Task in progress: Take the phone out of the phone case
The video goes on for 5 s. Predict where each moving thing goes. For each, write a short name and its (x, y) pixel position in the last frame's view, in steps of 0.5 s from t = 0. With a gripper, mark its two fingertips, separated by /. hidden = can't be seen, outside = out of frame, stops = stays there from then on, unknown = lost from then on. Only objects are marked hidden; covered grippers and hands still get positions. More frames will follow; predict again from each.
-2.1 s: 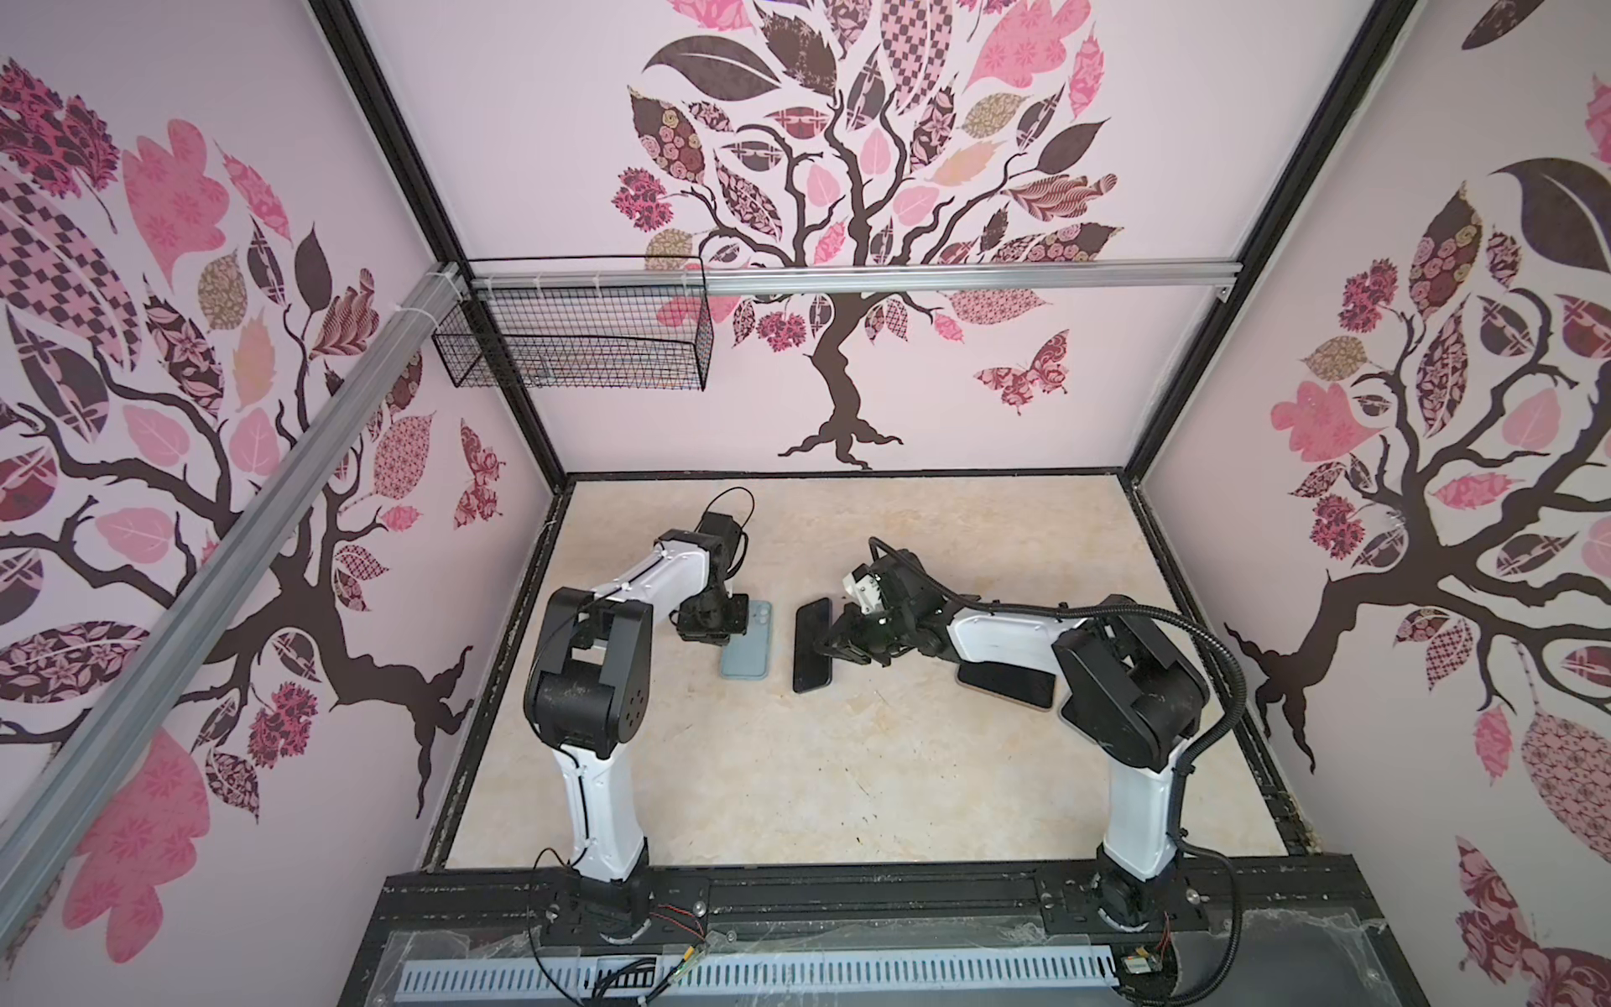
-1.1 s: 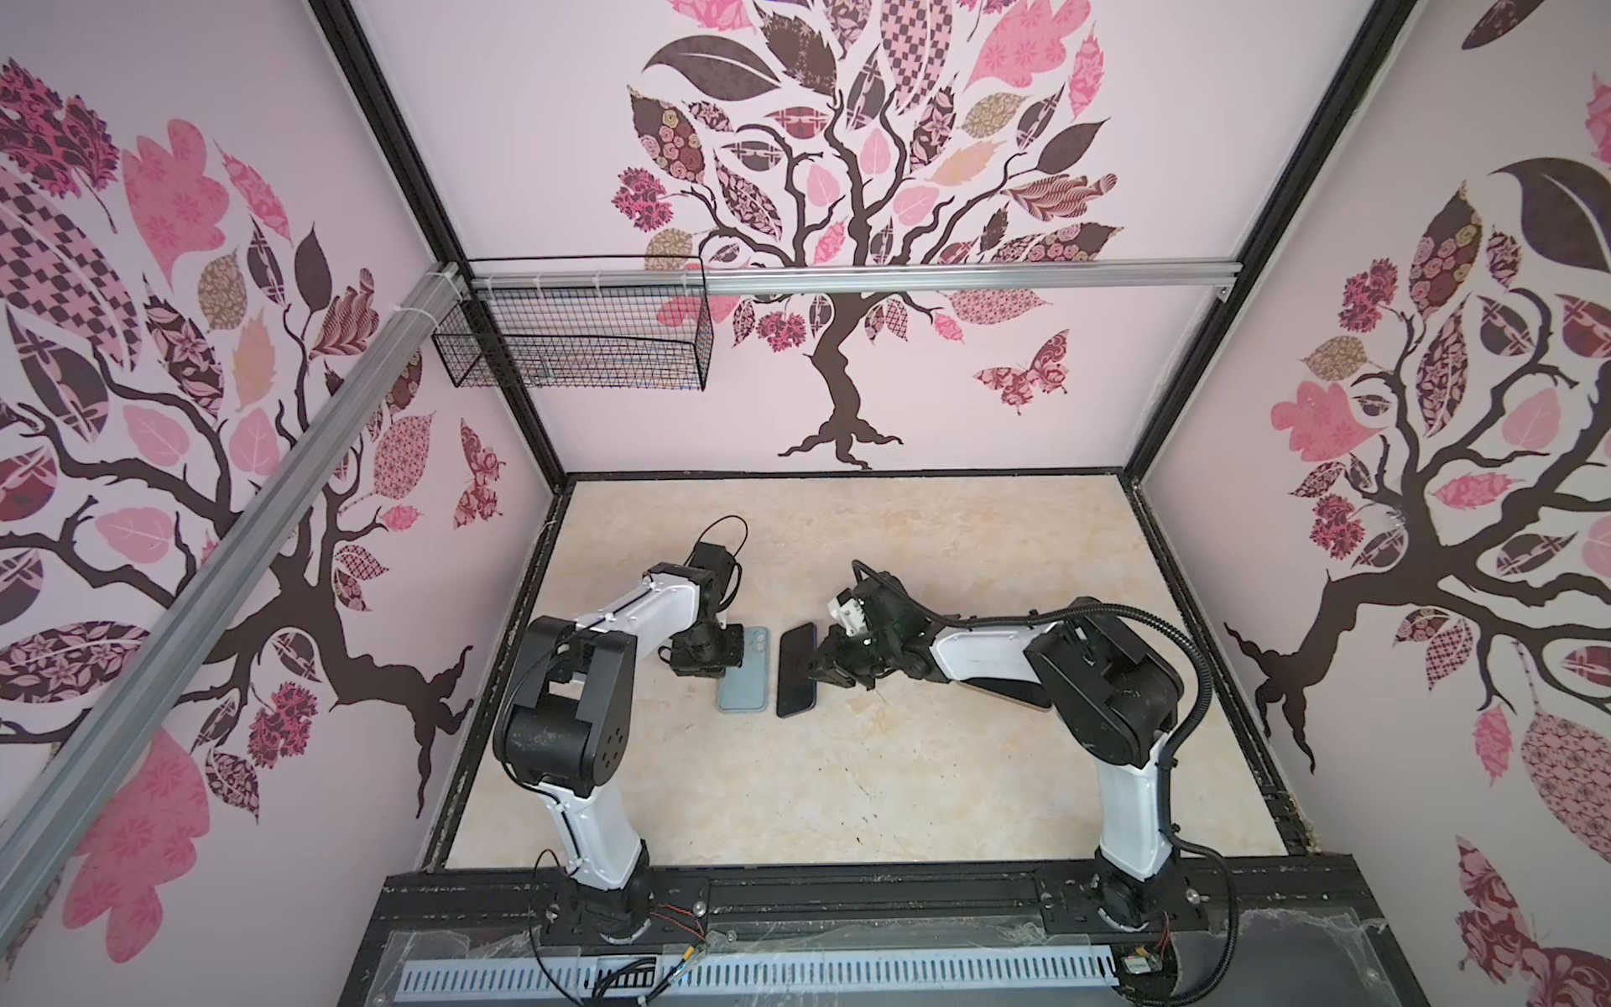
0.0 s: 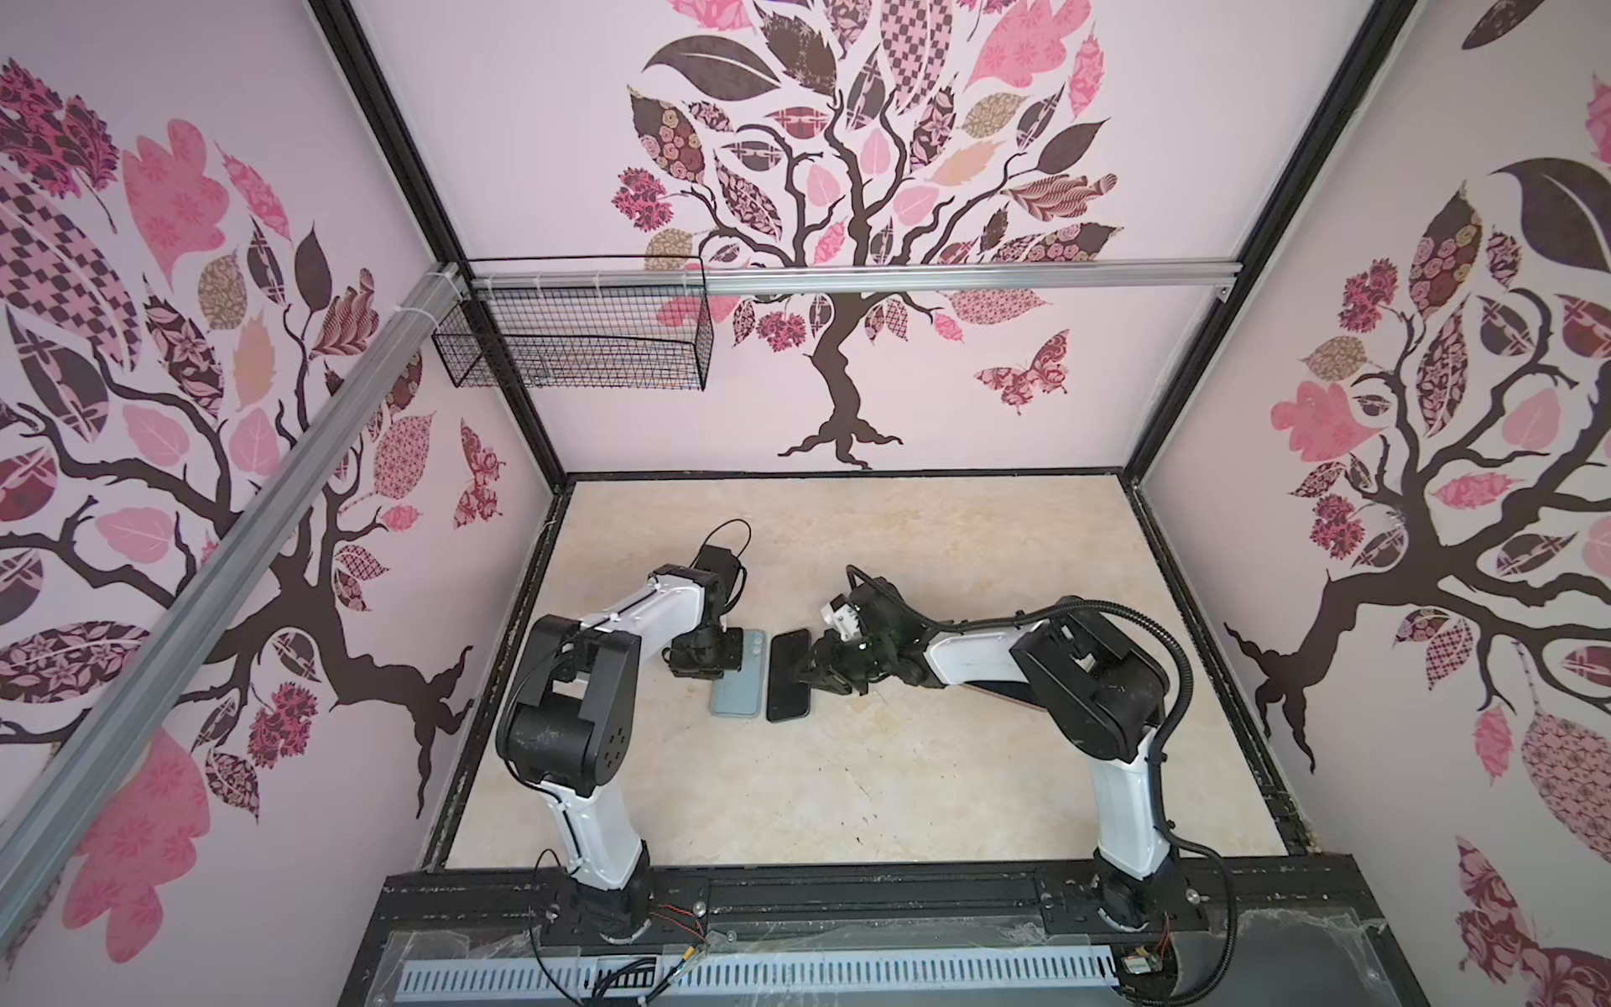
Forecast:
light blue phone case: (738, 672) (738, 672) (738, 672) (736, 630) (767, 593) (786, 577) stops
robot's left gripper: (714, 675)/(715, 675) (717, 677)/(718, 677) (715, 676)/(716, 676) (709, 617)/(711, 617) (756, 577)/(757, 577) (762, 576)/(763, 576) (755, 583)/(776, 583) (792, 551)/(819, 555) (889, 613)/(914, 633) stops
robot's right gripper: (789, 674)/(798, 681) (791, 676)/(806, 686) (795, 670)/(815, 679) (840, 667)/(878, 675) (906, 671)/(962, 677) (927, 667)/(986, 673) (937, 667)/(998, 674) (1008, 661)/(1065, 689) (1066, 659)/(1122, 697) stops

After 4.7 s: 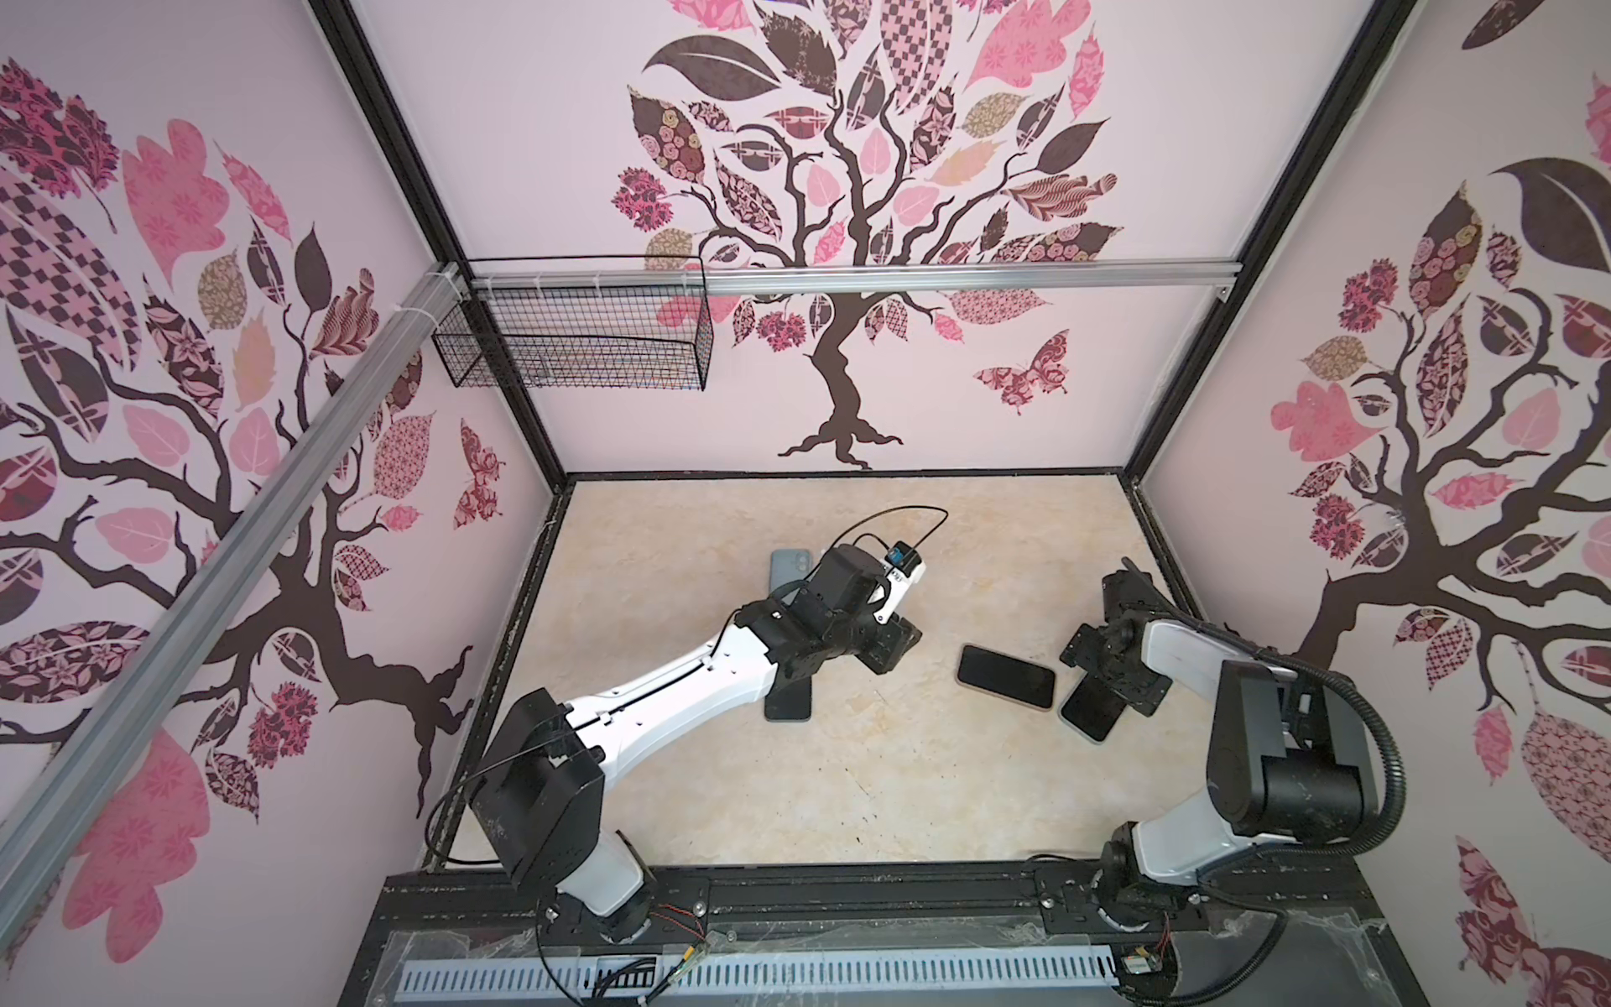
black phone: (1095, 705) (1090, 697) (1090, 714) (1043, 725) (988, 720) (965, 717) (958, 717) (958, 714) (956, 703) (918, 669) (872, 663)
light blue phone case: (1095, 705) (1090, 697) (1090, 714) (1043, 725) (988, 720) (965, 717) (958, 717) (958, 714) (956, 703) (918, 669) (872, 661)
robot's left gripper: (894, 617)/(919, 636) (891, 622)/(916, 639) (872, 603)/(911, 624) (858, 586)/(917, 608) (862, 693)/(904, 704) (906, 738)/(940, 747) (922, 746)/(942, 751) (941, 731)/(949, 733) (938, 730)/(941, 731) (918, 678)/(922, 680) (858, 670)/(862, 672)
robot's right gripper: (1078, 661)/(1134, 698) (1078, 658)/(1124, 687) (1089, 672)/(1134, 701) (1053, 675)/(1094, 707) (979, 672)/(1013, 703) (969, 683)/(999, 717) (963, 675)/(986, 713) (970, 676)/(981, 720) (970, 675)/(980, 721) (992, 606)/(1025, 636) (971, 632)/(1007, 620)

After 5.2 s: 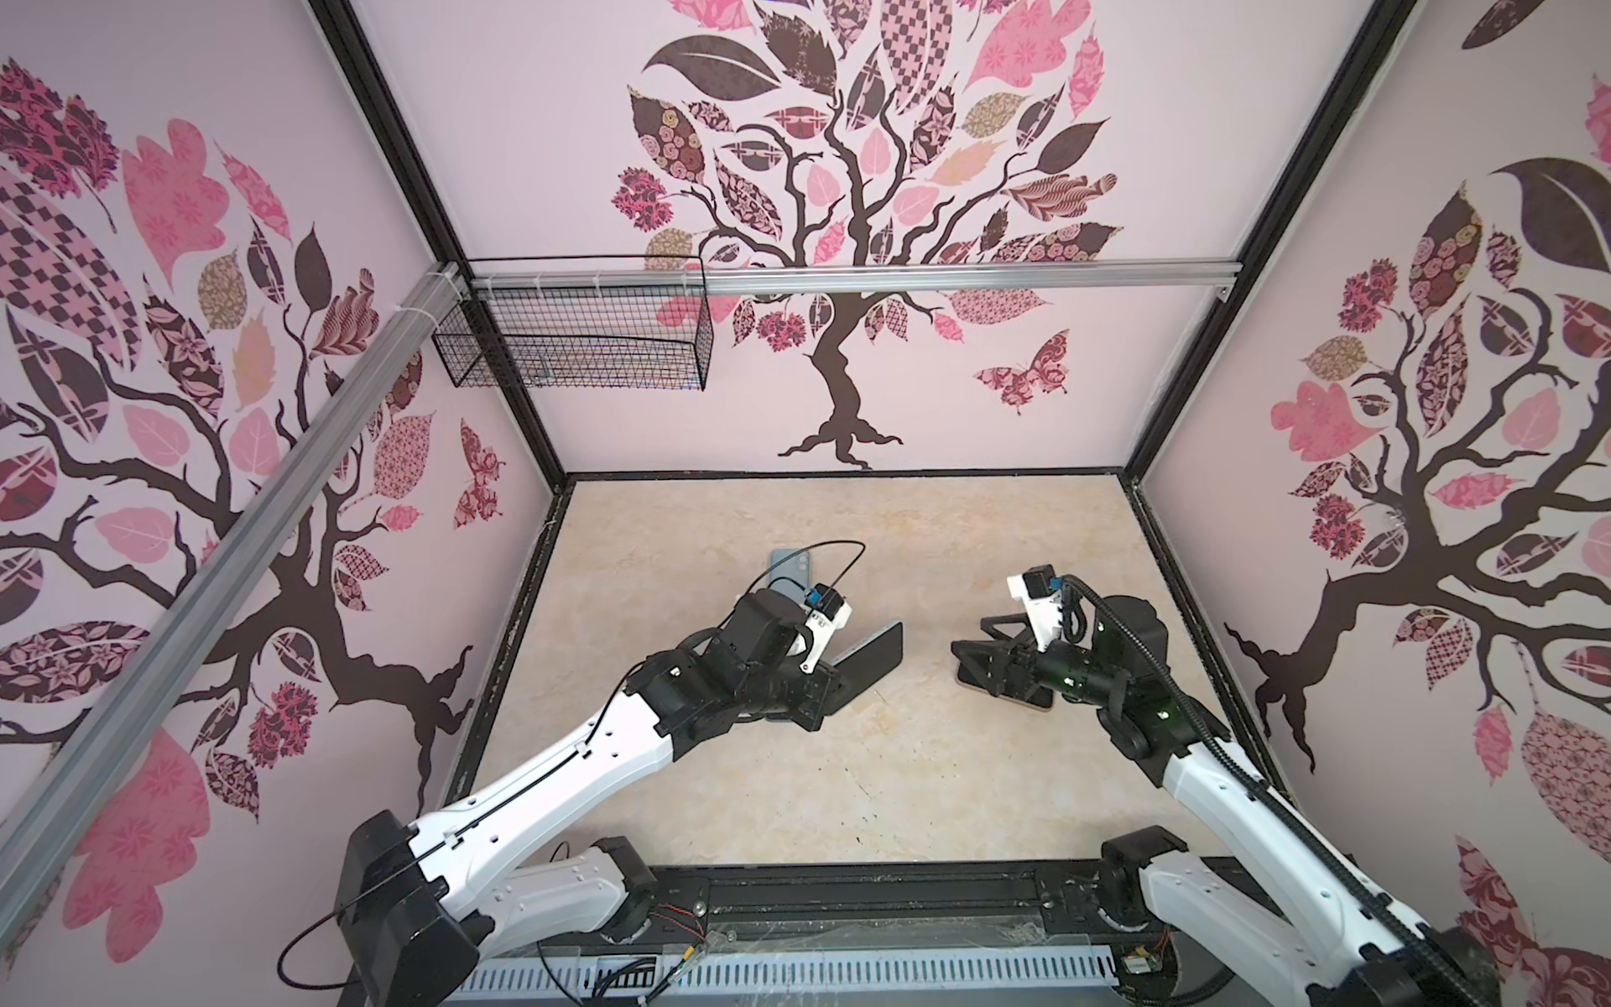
robot's left gripper: (844, 684)/(848, 687) (845, 690)/(849, 694) (834, 668)/(836, 672) (819, 657)/(820, 662) (826, 679)/(827, 684) (830, 686)/(830, 691) stops
robot's right gripper: (952, 646)/(980, 624) (942, 678)/(954, 636) (924, 697)/(926, 649) (920, 692)/(922, 643) (923, 717)/(918, 674) (920, 719)/(914, 687) (918, 715)/(915, 699) stops

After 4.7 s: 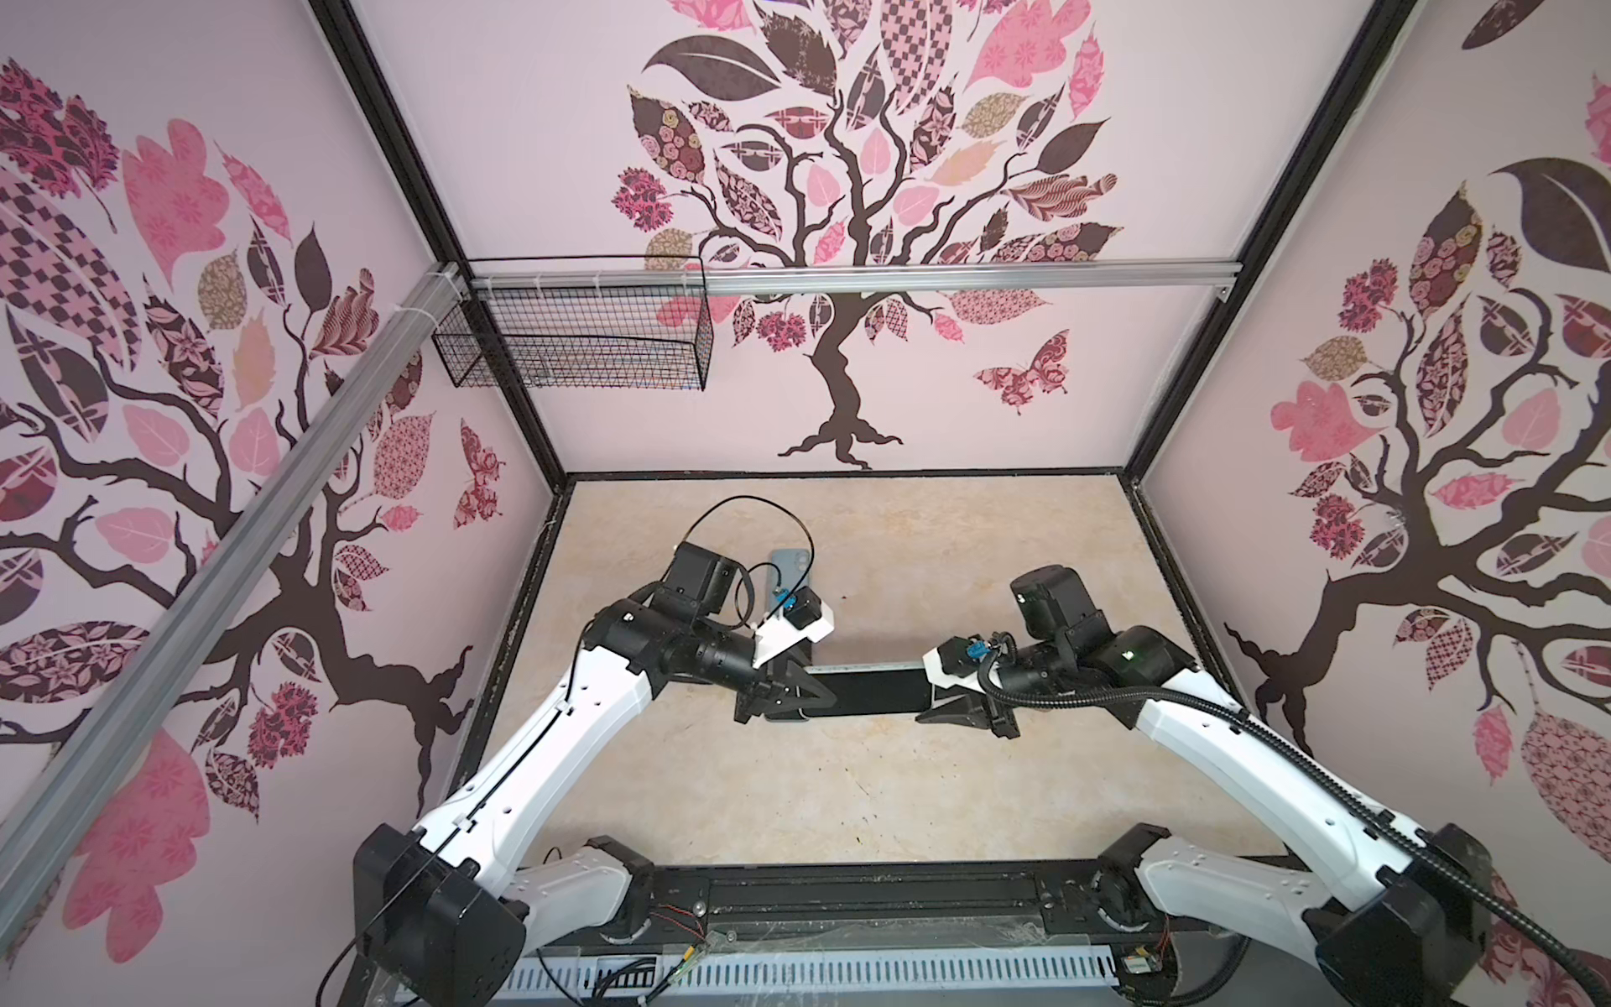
black phone: (868, 690) (868, 690) (868, 690) (868, 692) (861, 697) (856, 702) (857, 691) (858, 649) (859, 607) stops
light blue phone case: (868, 687) (868, 687) (868, 687) (868, 689) (861, 694) (856, 699) (857, 689) (858, 649) (859, 607) stops
robot's left gripper: (833, 694)/(833, 699) (832, 693)/(832, 699) (831, 693)/(831, 698) (830, 692)/(830, 697) (832, 693)/(833, 697) (828, 701)/(828, 705) (828, 701)/(828, 705) (826, 655)/(826, 660) (831, 618)/(833, 622) (834, 609)/(836, 611) (852, 629)/(854, 630)
robot's right gripper: (917, 722)/(913, 703) (915, 721)/(911, 706) (915, 721)/(911, 705) (914, 721)/(911, 709) (912, 731)/(910, 719) (907, 743)/(905, 730) (908, 728)/(907, 723) (920, 687)/(926, 671) (926, 655)/(959, 626) (936, 575)/(956, 580) (918, 592)/(934, 604)

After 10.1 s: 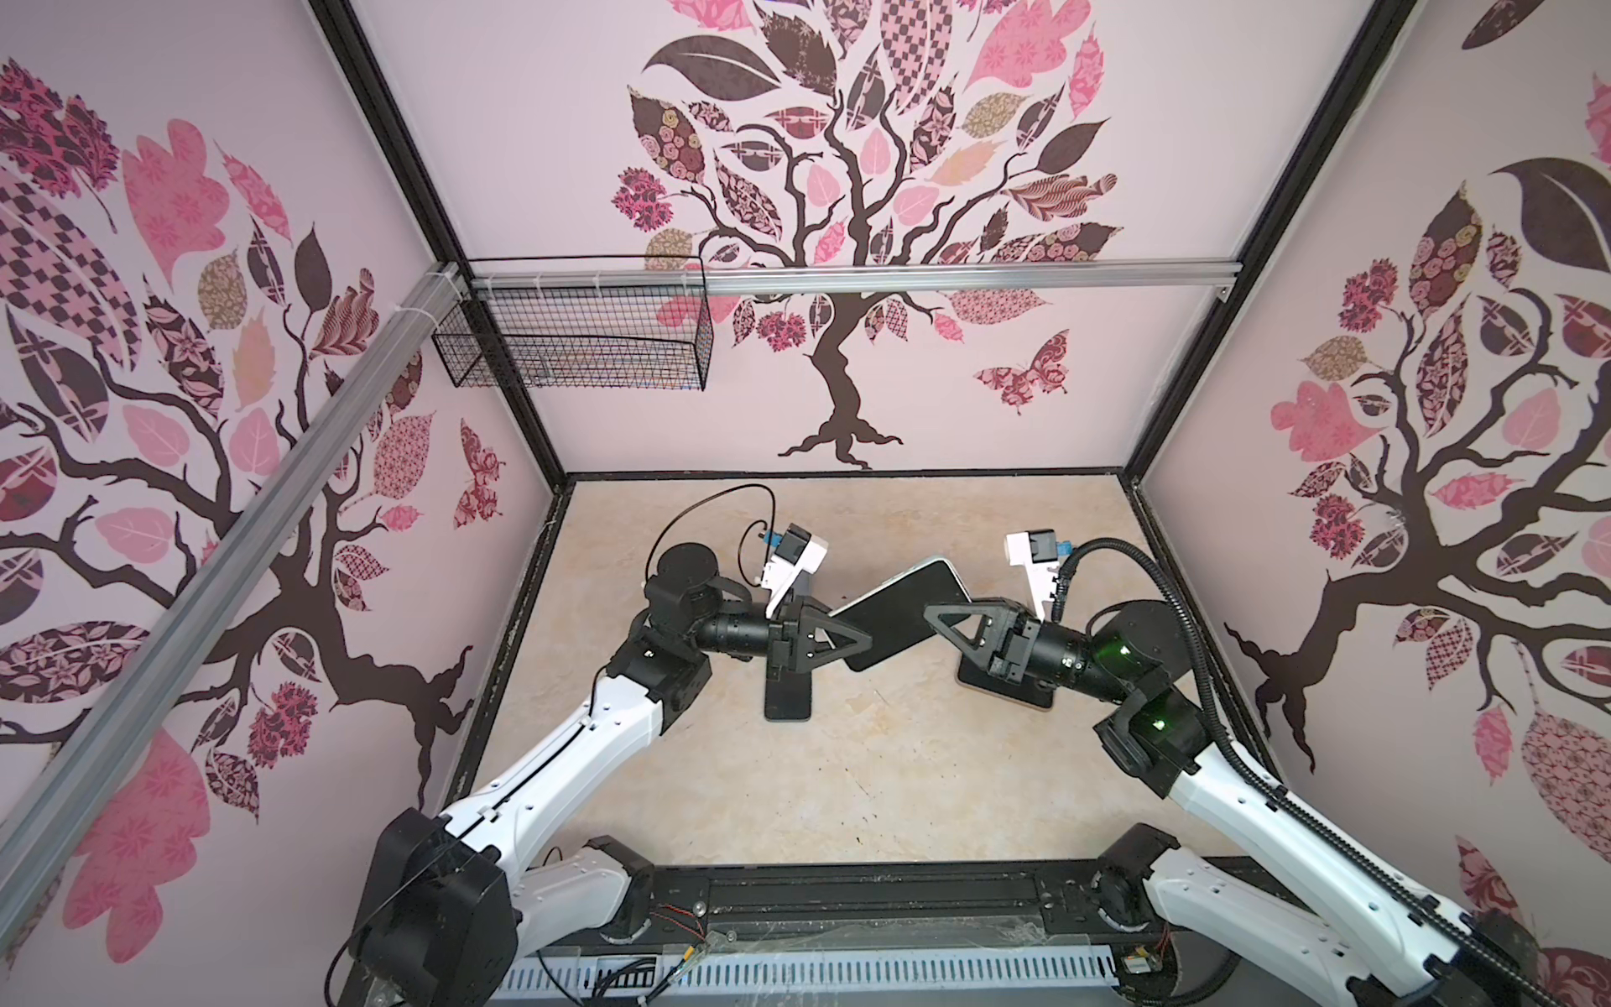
black phone: (899, 614) (896, 622) (909, 629) (921, 637) (916, 677) (916, 677) (914, 680) (915, 686) (922, 712) (930, 704) (954, 682)
light blue phone case: (899, 614) (896, 622) (909, 629) (921, 637) (916, 677) (916, 677) (911, 677) (903, 673) (881, 650) (880, 639) (886, 667)
robot's left gripper: (872, 642)/(872, 645) (872, 645)/(872, 652) (821, 609)/(846, 638) (819, 584)/(852, 617) (868, 620)/(895, 654) (887, 647)/(909, 676) (889, 654)/(904, 674) (895, 662)/(896, 664) (867, 606)/(868, 607) (891, 611)/(891, 612) (892, 628)/(898, 636)
robot's right gripper: (923, 613)/(922, 611) (922, 620)/(922, 616) (928, 628)/(930, 620) (920, 646)/(923, 636) (894, 686)/(895, 676) (892, 689)/(893, 678) (893, 693)/(894, 684) (894, 692)/(895, 682) (901, 728)/(900, 718) (931, 690)/(935, 681) (961, 681)/(967, 676)

